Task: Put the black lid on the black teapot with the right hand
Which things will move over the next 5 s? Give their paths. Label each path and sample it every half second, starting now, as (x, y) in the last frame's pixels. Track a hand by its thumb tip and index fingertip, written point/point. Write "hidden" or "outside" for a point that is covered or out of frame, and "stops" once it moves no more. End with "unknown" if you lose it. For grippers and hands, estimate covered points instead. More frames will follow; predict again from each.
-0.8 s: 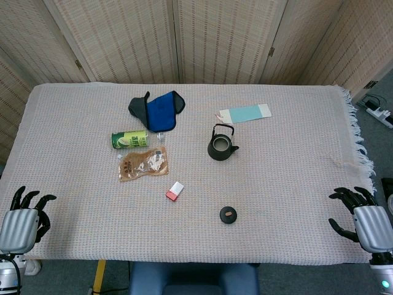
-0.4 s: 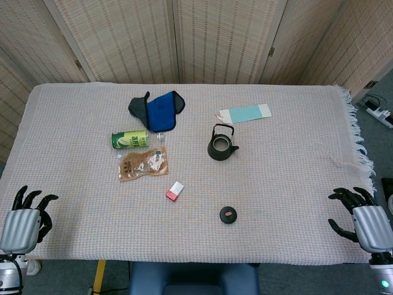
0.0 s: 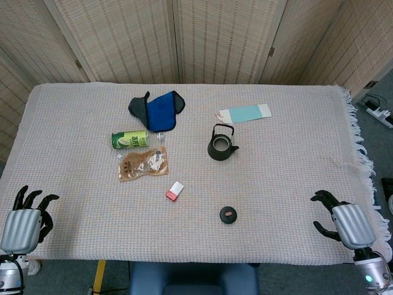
black teapot lid: (228, 215) (228, 215) (228, 215) (228, 215) (229, 215) (230, 216) (231, 216) (232, 203) (230, 175) (225, 152) (224, 144)
left robot hand: (40, 241)/(59, 197) (36, 242)/(55, 198) (35, 243)/(54, 202) (35, 243)/(53, 203) (34, 243)/(53, 203) (34, 243)/(53, 203) (34, 243)/(53, 203) (34, 244)/(53, 204) (35, 244)/(53, 204) (33, 244)/(52, 204) (30, 245)/(49, 205)
right robot hand: (314, 222)/(311, 199) (273, 230)/(259, 202) (244, 232)/(224, 203) (238, 229)/(219, 203) (236, 228)/(219, 207) (235, 227)/(220, 208) (235, 226)/(222, 208) (235, 213)/(223, 195) (232, 185)/(222, 166) (225, 163)/(216, 144) (226, 156)/(216, 137)

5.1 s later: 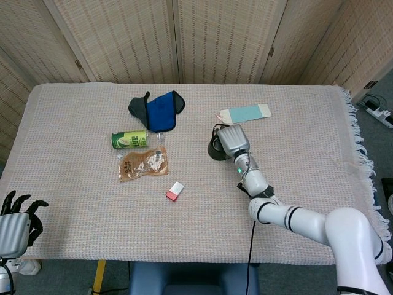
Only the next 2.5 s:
right robot hand: (226, 154)/(216, 136) (225, 159)/(213, 136) (227, 165)/(217, 144) (227, 167)/(216, 144) (236, 162)/(229, 141) (289, 183)/(281, 154)

